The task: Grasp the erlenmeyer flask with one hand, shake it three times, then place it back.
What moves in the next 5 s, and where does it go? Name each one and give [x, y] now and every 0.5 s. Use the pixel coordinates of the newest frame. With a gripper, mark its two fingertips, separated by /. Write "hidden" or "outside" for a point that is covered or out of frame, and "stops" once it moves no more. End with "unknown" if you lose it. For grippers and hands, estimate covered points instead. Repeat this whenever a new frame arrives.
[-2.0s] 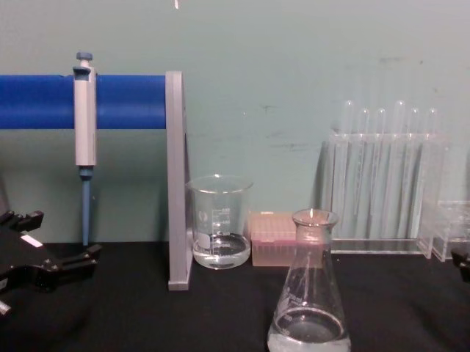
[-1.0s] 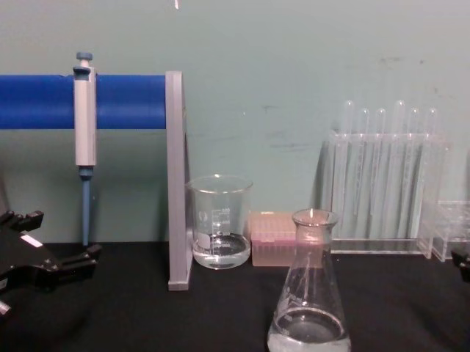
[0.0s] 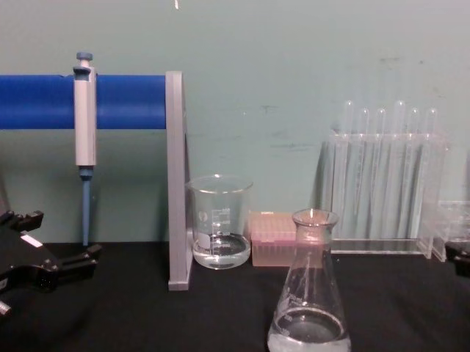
robot's right gripper: [452, 248]/outside [426, 244]/outside [392, 253]/[443, 225] [357, 261]/[406, 233] [321, 268]/[368, 239] [292, 264]/[339, 238] [279, 252]/[328, 229] [271, 247]/[320, 226] [269, 247]/[317, 225] [271, 245]/[315, 225] [282, 240]/[305, 229]

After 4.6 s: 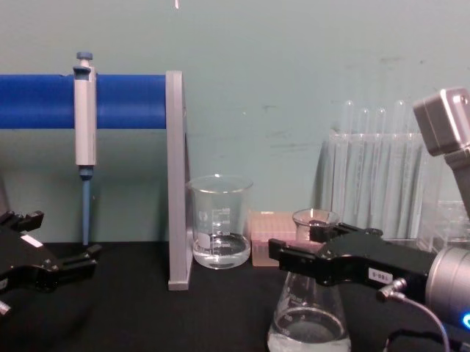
glass erlenmeyer flask: [311, 293] [311, 292] [312, 292] [314, 281] [317, 259] [321, 229] [323, 211] [323, 211] [316, 214] [299, 218] [263, 223]
robot's right gripper: [273, 244]/[313, 226] [282, 240]/[304, 230] [283, 240]/[305, 230] [288, 224]/[310, 216] [290, 200]/[313, 193] [293, 167]/[316, 160] [298, 152]/[321, 145] [296, 153]/[320, 146] [295, 153]/[319, 147] [276, 158]/[300, 151] [234, 161]/[258, 153]

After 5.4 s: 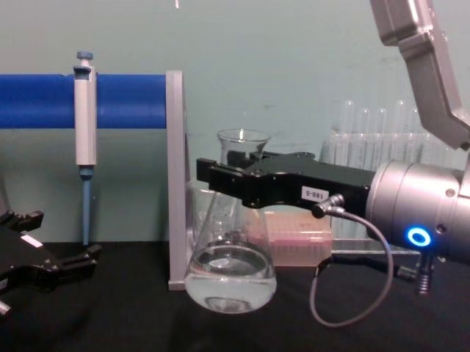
glass erlenmeyer flask: [234, 229] [262, 220] [306, 213] [354, 208] [365, 208] [336, 209] [292, 213] [250, 220] [245, 222] [275, 211] [322, 204]
robot's right gripper: [204, 164]/[229, 156] [220, 159]/[245, 151] [283, 150]/[307, 143] [333, 148]/[358, 142] [344, 150]/[369, 144] [313, 149]/[337, 143] [267, 151]/[291, 144] [217, 158]/[241, 150] [202, 162]/[227, 154] [243, 150]/[267, 143] [296, 144]/[320, 137]

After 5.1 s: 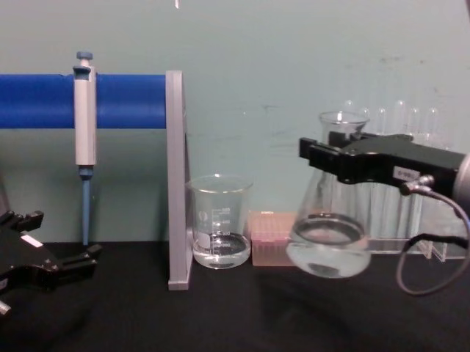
glass erlenmeyer flask: [332, 202] [368, 202] [379, 203] [373, 203] [353, 203] [325, 206] [309, 213] [307, 233] [305, 253] [308, 276] [308, 284]
robot's right gripper: [305, 143]/[330, 136] [343, 143]/[368, 137] [360, 145]/[385, 139] [354, 144]/[380, 138] [328, 145]/[353, 139] [293, 146]/[317, 140] [283, 153]/[307, 146] [284, 172]/[307, 165] [277, 193]/[300, 186] [278, 216]/[301, 207] [278, 226]/[301, 217]

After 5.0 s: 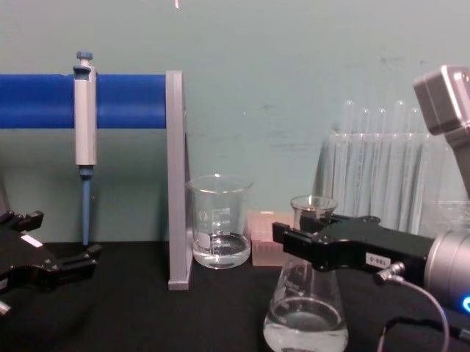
glass erlenmeyer flask: [308, 284] [310, 287] [312, 292] stops
robot's right gripper: [278, 226]/[301, 217] [280, 231]/[303, 222] [282, 237]/[304, 228] [283, 241]/[305, 231] [283, 241]/[305, 231] [272, 245]/[315, 227] [280, 246]/[329, 225] [324, 268]/[369, 243] [366, 236]/[416, 216] [399, 219]/[458, 209] [379, 234]/[436, 223]

